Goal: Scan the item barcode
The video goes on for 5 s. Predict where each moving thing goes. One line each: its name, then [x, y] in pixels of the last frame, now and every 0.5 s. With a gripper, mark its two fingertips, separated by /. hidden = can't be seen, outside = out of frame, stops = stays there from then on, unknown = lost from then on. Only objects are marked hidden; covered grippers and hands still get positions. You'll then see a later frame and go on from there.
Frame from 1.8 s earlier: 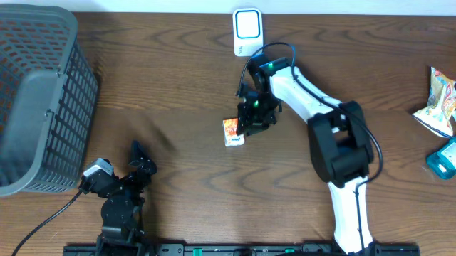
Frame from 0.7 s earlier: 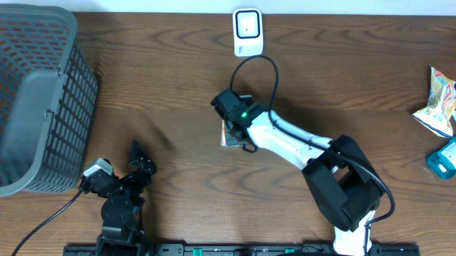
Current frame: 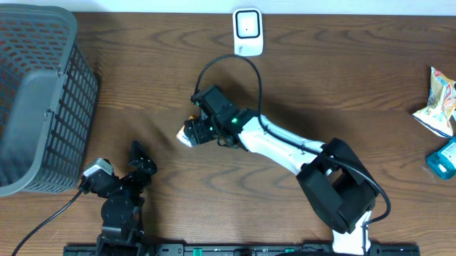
small orange and white box: [189, 132] [208, 132] [228, 132] [255, 147] [264, 118] [266, 71] [264, 28] [241, 24] hidden hidden [407, 104]
robot's right gripper: [186, 129]/[207, 122] [188, 128]/[198, 122] [222, 129]/[222, 129] [269, 150]/[269, 150] [275, 157]/[275, 157] [296, 111]/[296, 111] [271, 17]/[271, 17] [251, 25]/[251, 25] [260, 3]/[260, 3] [417, 57]/[417, 57] [394, 61]/[434, 65]

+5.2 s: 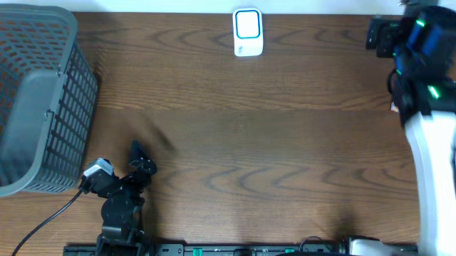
robot's left gripper: [108, 157]/[136, 141] [108, 157]/[136, 141] [108, 157]/[136, 141] [108, 157]/[136, 141] [108, 157]/[136, 141] [108, 157]/[136, 141] [108, 157]/[136, 141] [108, 157]/[136, 141] [104, 157]/[133, 140] [111, 147]/[148, 141] [115, 145]/[152, 142]
robot's right gripper: [382, 13]/[436, 12] [446, 70]/outside [454, 160]/outside [414, 220]/outside [358, 146]/[415, 142] [323, 143]/[367, 133] [314, 151]/[353, 140] stops

